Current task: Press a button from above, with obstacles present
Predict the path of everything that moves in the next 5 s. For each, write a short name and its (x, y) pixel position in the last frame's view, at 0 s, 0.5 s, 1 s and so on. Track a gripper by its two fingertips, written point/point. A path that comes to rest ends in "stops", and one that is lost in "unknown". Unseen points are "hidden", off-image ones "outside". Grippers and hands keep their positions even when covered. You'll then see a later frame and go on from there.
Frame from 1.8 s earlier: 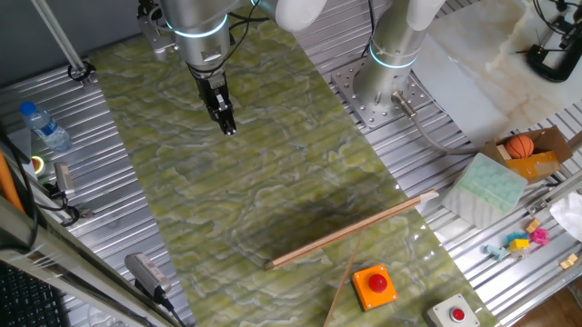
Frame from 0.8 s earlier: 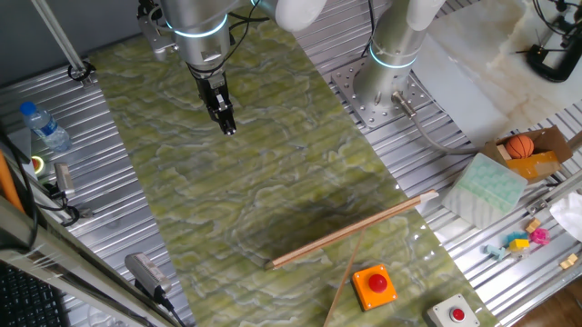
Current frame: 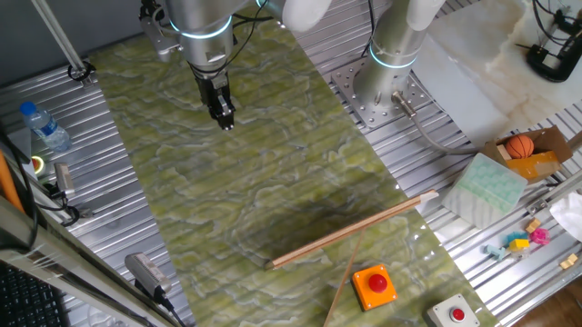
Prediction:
gripper: (226, 131)/(215, 112) (221, 124)/(219, 121) (220, 122)/(220, 122) (226, 127)/(226, 127) (243, 143)/(243, 143) (240, 155)/(240, 155) (239, 160)/(239, 160) (240, 159)/(240, 159) (240, 159)/(240, 159) (250, 161)/(250, 161) (285, 174)/(285, 174)

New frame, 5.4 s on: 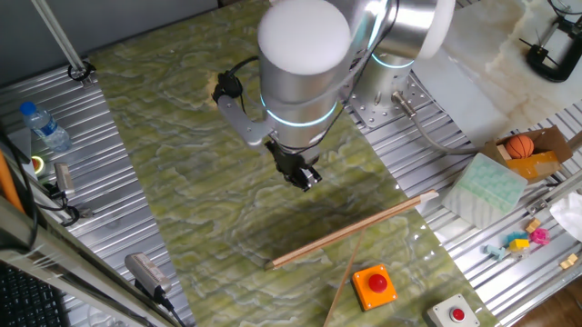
gripper: (292, 180)/(292, 180) (293, 179)/(293, 179) (313, 181)/(313, 181) (352, 203)/(352, 203) (365, 215)/(365, 215) (365, 215)/(365, 215) (384, 229)/(384, 229) (404, 243)/(404, 243) (402, 257)/(402, 257) (402, 256)/(402, 256) (396, 257)/(396, 257)

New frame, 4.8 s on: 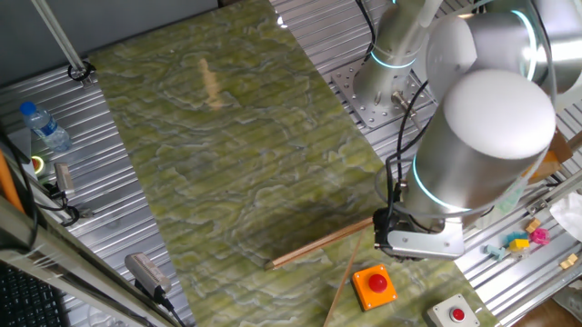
gripper: (399, 257)/(399, 257) (393, 261)/(393, 261) (393, 260)/(393, 260) (394, 260)/(394, 260) (395, 275)/(395, 275) (382, 285)/(382, 285) (378, 290)/(378, 290) (379, 282)/(379, 282) stops

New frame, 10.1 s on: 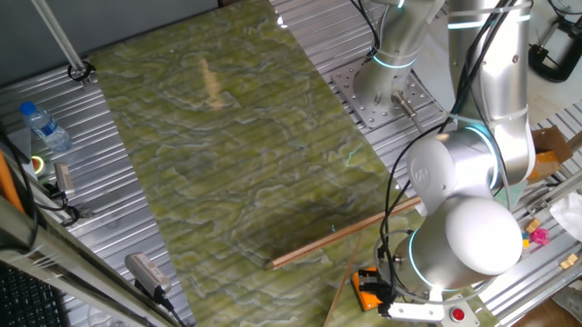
gripper: (375, 289)/(375, 289) (374, 291)/(374, 291) (383, 290)/(383, 290) (394, 285)/(394, 285) (407, 281)/(407, 281) (421, 274)/(421, 274) (422, 276)/(422, 276) (421, 274)/(421, 274) (432, 270)/(432, 270) (432, 243)/(432, 243) (397, 198)/(397, 198)

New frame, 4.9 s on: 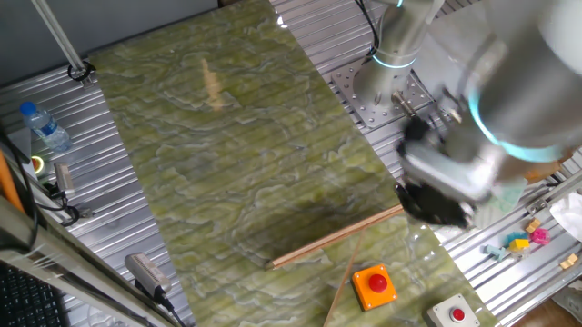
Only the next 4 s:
gripper: (412, 216)/(412, 216) (373, 178)/(373, 178) (347, 169)/(347, 169) (346, 169)/(346, 169) (345, 170)/(345, 170) (323, 151)/(323, 151) (316, 136)/(316, 136) (319, 143)/(319, 143) (321, 148)/(321, 148)

